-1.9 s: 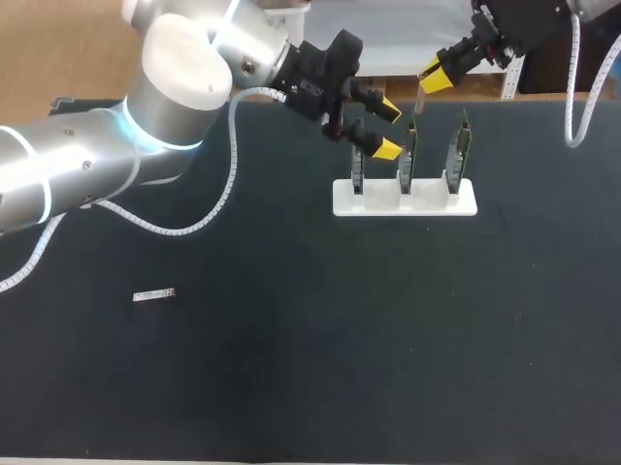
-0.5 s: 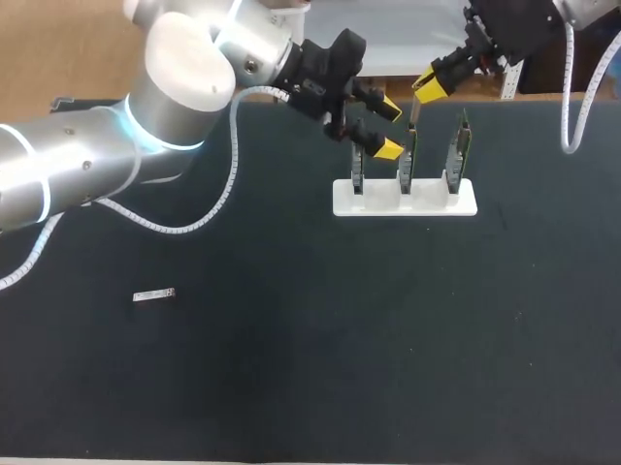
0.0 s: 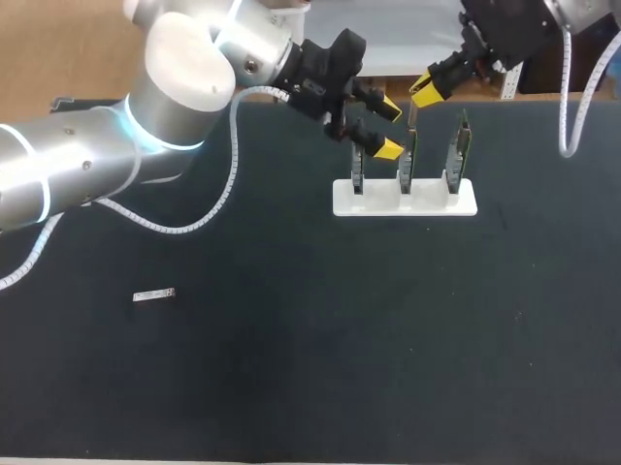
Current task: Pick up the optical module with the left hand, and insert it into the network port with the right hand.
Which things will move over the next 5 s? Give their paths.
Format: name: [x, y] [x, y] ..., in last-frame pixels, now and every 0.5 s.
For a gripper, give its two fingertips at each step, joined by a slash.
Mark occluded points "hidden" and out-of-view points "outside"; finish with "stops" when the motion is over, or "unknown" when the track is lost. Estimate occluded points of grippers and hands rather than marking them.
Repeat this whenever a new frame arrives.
silver optical module: [413, 110] [412, 113] [411, 119] [412, 119] [412, 118] [412, 118] [412, 118] [412, 118] [412, 122] [411, 129] [411, 132]
robot's right gripper: [415, 100]/[414, 96] [414, 104]/[412, 100] [413, 110]/[412, 105] [413, 113]/[412, 105] [416, 116]/[409, 88] [421, 98]/[412, 70] [415, 89]/[413, 84] [410, 93]/[410, 93] [410, 99]/[410, 99] [409, 110]/[409, 109] [410, 113]/[409, 112]

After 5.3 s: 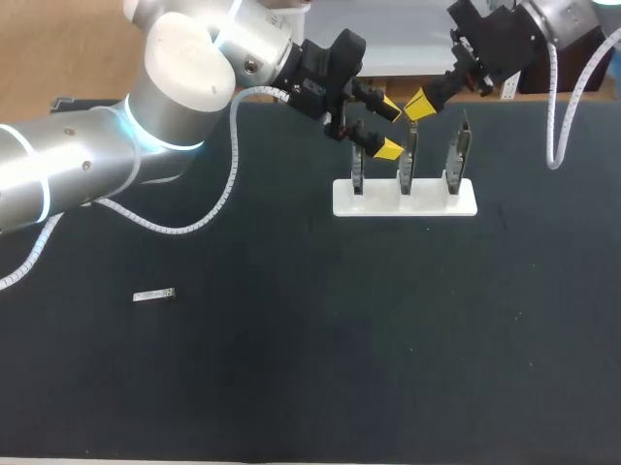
robot's right gripper: [409, 114]/[409, 114] [409, 114]/[409, 114] [408, 117]/[408, 117] [408, 106]/[408, 106] [438, 87]/[438, 87] [479, 99]/[479, 99] [492, 111]/[492, 111] [493, 111]/[493, 111] [487, 111]/[487, 111] [486, 110]/[486, 110] [489, 119]/[482, 102]

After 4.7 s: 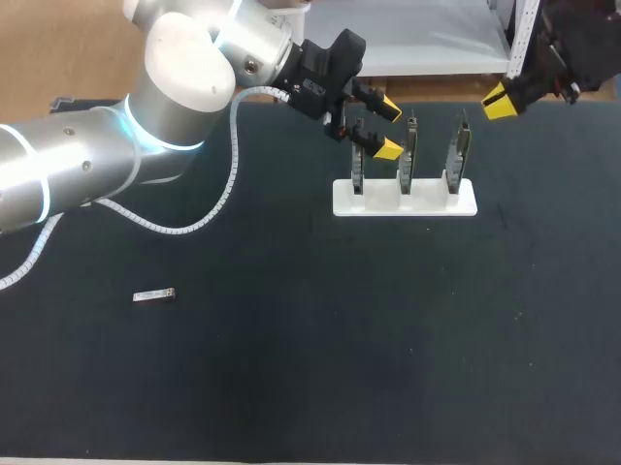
robot's left gripper: [397, 118]/[398, 152] [397, 118]/[398, 152] [388, 93]/[389, 131] [323, 47]/[325, 93] [208, 114]/[212, 160] [170, 209]/[179, 257] [151, 241]/[156, 293] [144, 262]/[149, 312] [134, 273]/[137, 322] [138, 274]/[137, 322] [142, 277]/[138, 324]
robot's right gripper: [486, 112]/[484, 108] [491, 124]/[480, 98] stops

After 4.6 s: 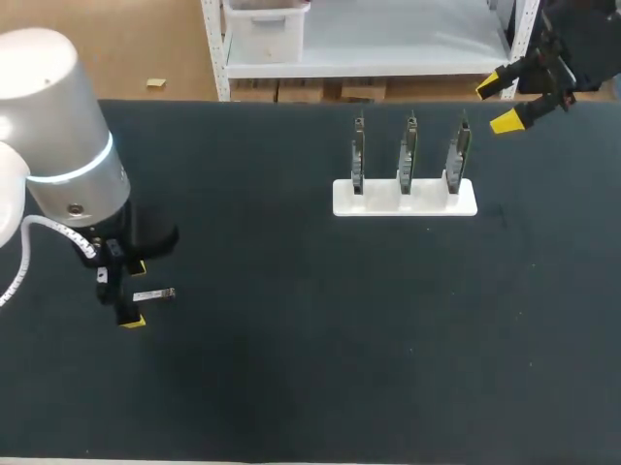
silver optical module: [154, 294] [154, 294] [154, 294] [164, 239] [177, 171] [203, 51] [287, 8] [358, 8] [413, 23] [440, 39] [455, 51]
robot's left gripper: [139, 275]/[138, 322] [143, 278]/[139, 323] [142, 297]/[141, 307] [152, 274]/[152, 280] [165, 185]/[167, 191] [192, 67]/[197, 73] [278, 22]/[282, 28] [352, 21]/[355, 27] [410, 35]/[412, 42] [443, 55]/[445, 62] [465, 67]/[467, 73]

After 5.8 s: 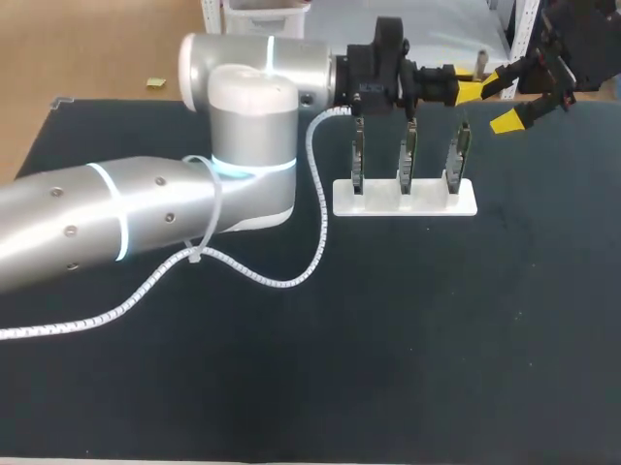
silver optical module: [479, 69] [481, 73] [483, 77] stops
robot's right gripper: [492, 126]/[479, 95] [492, 126]/[479, 95] [492, 126]/[479, 95] [492, 126]/[479, 95] [492, 126]/[479, 95] [492, 126]/[479, 95] [501, 102]/[490, 68] [500, 92]/[486, 57] [485, 88]/[472, 56] stops

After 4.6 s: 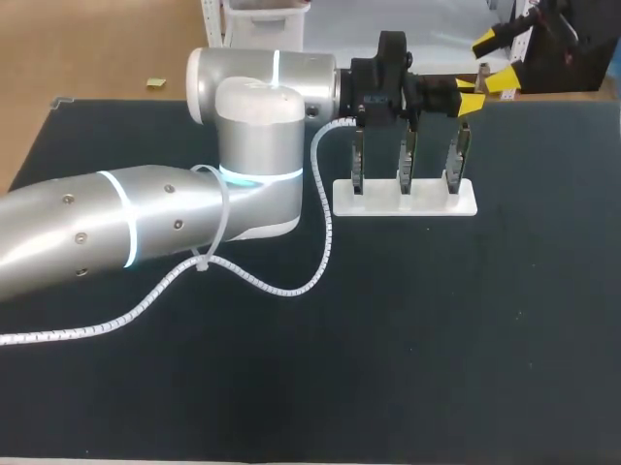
robot's left gripper: [479, 95]/[481, 100] [479, 95]/[481, 100] [479, 95]/[481, 100] [479, 95]/[481, 100] [479, 95]/[480, 100] [476, 86]/[484, 109] [458, 87]/[470, 120] [445, 94]/[453, 132] [446, 97]/[455, 136] [445, 106]/[454, 144] [445, 111]/[454, 149]
robot's right gripper: [486, 84]/[473, 54] [487, 84]/[474, 53] [487, 86]/[474, 55] [482, 81]/[474, 62] [480, 75]/[478, 70] stops

